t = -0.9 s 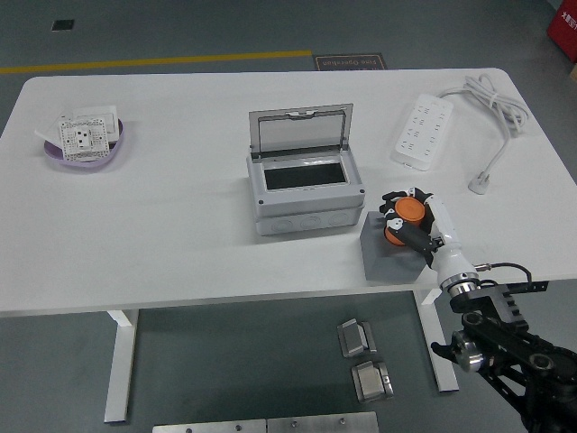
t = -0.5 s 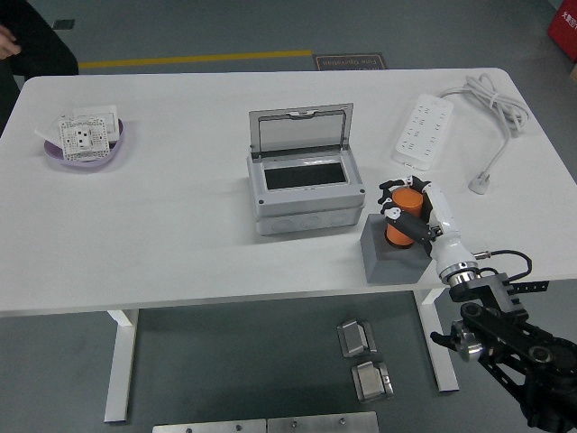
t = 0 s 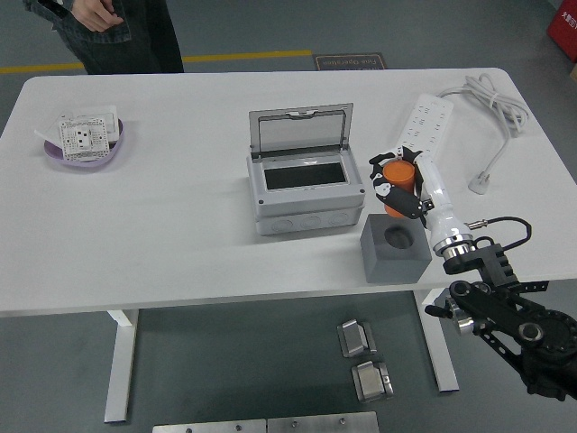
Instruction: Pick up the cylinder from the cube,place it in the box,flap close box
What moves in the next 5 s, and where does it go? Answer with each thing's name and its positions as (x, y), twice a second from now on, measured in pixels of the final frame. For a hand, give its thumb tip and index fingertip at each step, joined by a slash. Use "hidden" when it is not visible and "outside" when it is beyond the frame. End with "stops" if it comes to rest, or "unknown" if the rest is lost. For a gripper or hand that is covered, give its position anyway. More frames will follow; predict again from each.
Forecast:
orange cylinder: (398, 188) (347, 153) (319, 148) (313, 161) (314, 162) (304, 176) (316, 179) (315, 180) (297, 183) (288, 185) (285, 187)
white and black robot hand: (376, 184)/(371, 162) (323, 160)/(315, 141) (293, 156)/(283, 143) (286, 173)/(276, 162) (288, 178)/(278, 167) (286, 181)/(266, 134) (297, 185)/(281, 132) (279, 134)/(263, 68) (265, 129)/(254, 68) (296, 133)/(296, 80) (303, 149)/(300, 97)
human hand on the left: (114, 11)/(122, 21) (184, 48)/(190, 59) (252, 56)/(250, 74) (311, 110)/(307, 126) (317, 113)/(308, 124) (267, 108)/(260, 124) (279, 114)/(279, 135) (278, 114)/(277, 137) (279, 112)/(272, 141) (282, 115)/(279, 135) (282, 113)/(275, 144)
human hand on the right: outside outside outside outside outside (314, 65)/(317, 80) (312, 112)/(319, 132) (371, 105)/(380, 124) (303, 170)/(310, 188) (311, 119)/(317, 139) (309, 113)/(318, 143)

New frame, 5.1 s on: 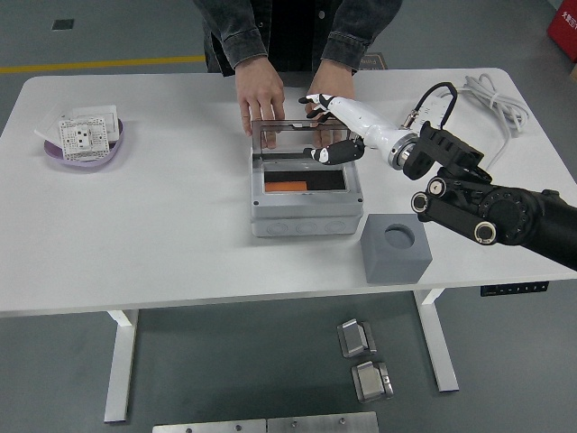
white and black robot hand: (304, 152)/(299, 100) (291, 186)/(281, 133) (307, 190)/(302, 138) (384, 162)/(394, 109) (495, 117)/(521, 84) (555, 107)/(564, 93) (553, 117)/(566, 94) (547, 117)/(556, 97) (554, 115)/(560, 100) (553, 113)/(555, 98) (552, 110)/(552, 97)
human hand on the left: (282, 113)/(273, 146) (280, 125)/(272, 147) (268, 98)/(257, 112) (197, 52)/(192, 71) outside outside outside outside outside outside outside
human hand on the right: (308, 114)/(317, 146) (305, 106)/(315, 132) (307, 118)/(321, 135) (298, 89)/(306, 104) outside outside outside outside outside outside outside

